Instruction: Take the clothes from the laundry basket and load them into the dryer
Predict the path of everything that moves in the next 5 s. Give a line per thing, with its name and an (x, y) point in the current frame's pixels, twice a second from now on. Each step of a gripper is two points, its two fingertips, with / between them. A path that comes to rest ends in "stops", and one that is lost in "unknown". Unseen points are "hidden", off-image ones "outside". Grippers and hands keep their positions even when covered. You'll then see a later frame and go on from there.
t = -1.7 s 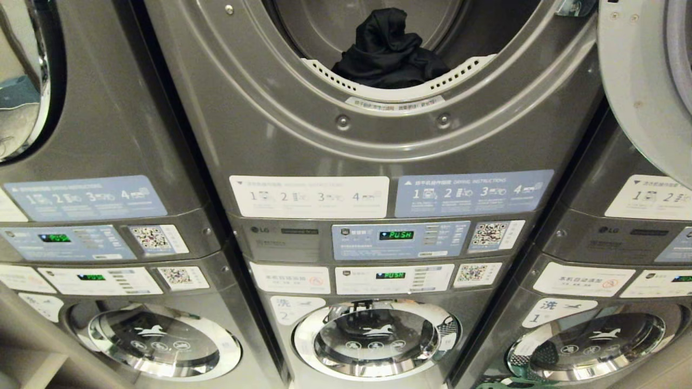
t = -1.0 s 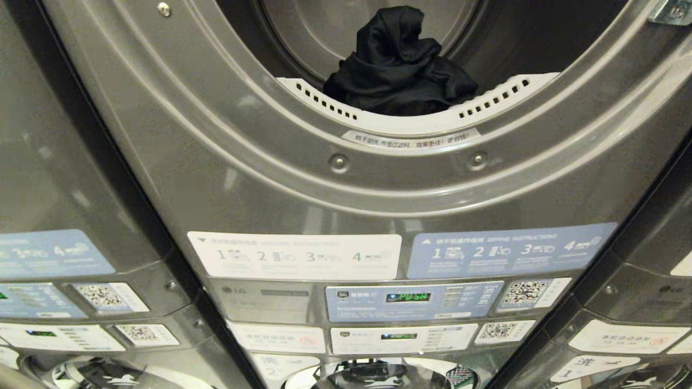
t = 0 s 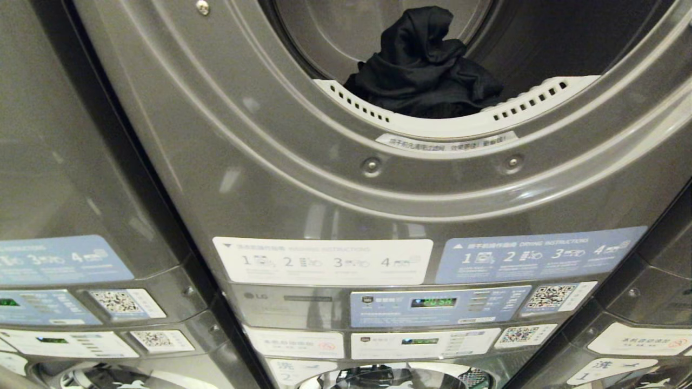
black shorts: hidden hidden hidden (634, 371) (643, 251) (646, 147) (626, 118) (616, 125) (611, 138) stops

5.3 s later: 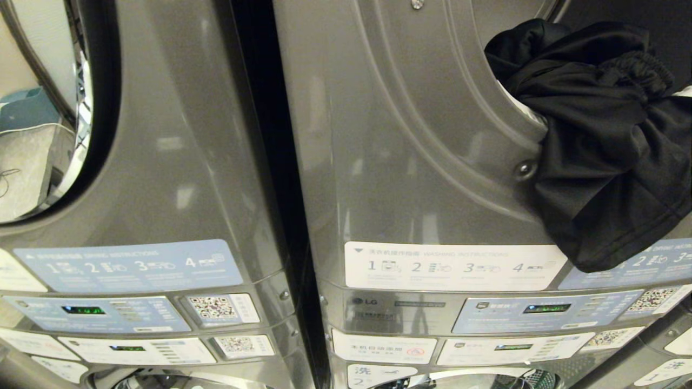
right gripper: outside (650, 196)/(691, 171) (626, 191)/(678, 164) (600, 187)/(665, 158) (605, 174)/(658, 149) (635, 153)/(657, 139) (649, 69)/(656, 61) (635, 10)/(642, 3) (653, 54)/(665, 39) (669, 124)/(691, 106) (630, 164)/(677, 155)

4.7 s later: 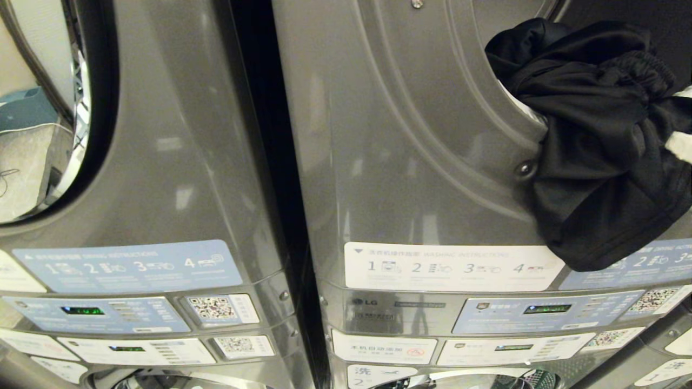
black shorts: (608, 139) (607, 138) (601, 135) (601, 134) (603, 123) (606, 83) (601, 69) (591, 71) (582, 73) (575, 73) (572, 75)
right gripper: (666, 144)/(691, 128) (611, 174)/(671, 168) (573, 179)/(604, 175) (577, 182)/(589, 179) (605, 162)/(614, 157) (643, 78)/(652, 73) (609, 44)/(617, 39) (537, 46)/(544, 41) (496, 42)/(503, 37) (537, 22)/(547, 17) (558, 35)/(567, 28)

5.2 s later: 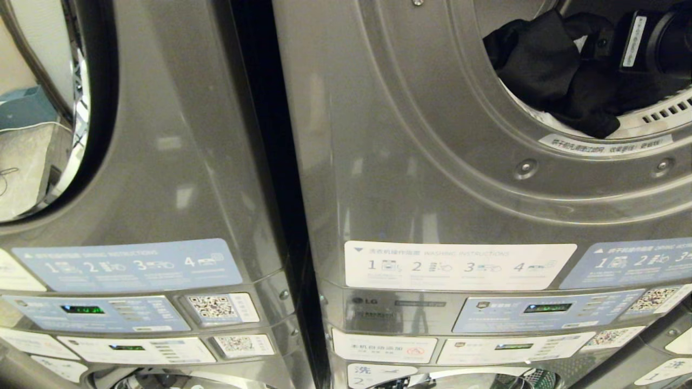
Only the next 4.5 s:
right gripper: (561, 46)/(570, 39) (544, 47)/(552, 40) (527, 47)/(534, 41) (513, 45)/(521, 40) (540, 25)/(549, 16) outside (578, 50)/(593, 42) (540, 79)/(550, 73) (514, 63)/(524, 58) (511, 37)/(538, 45)

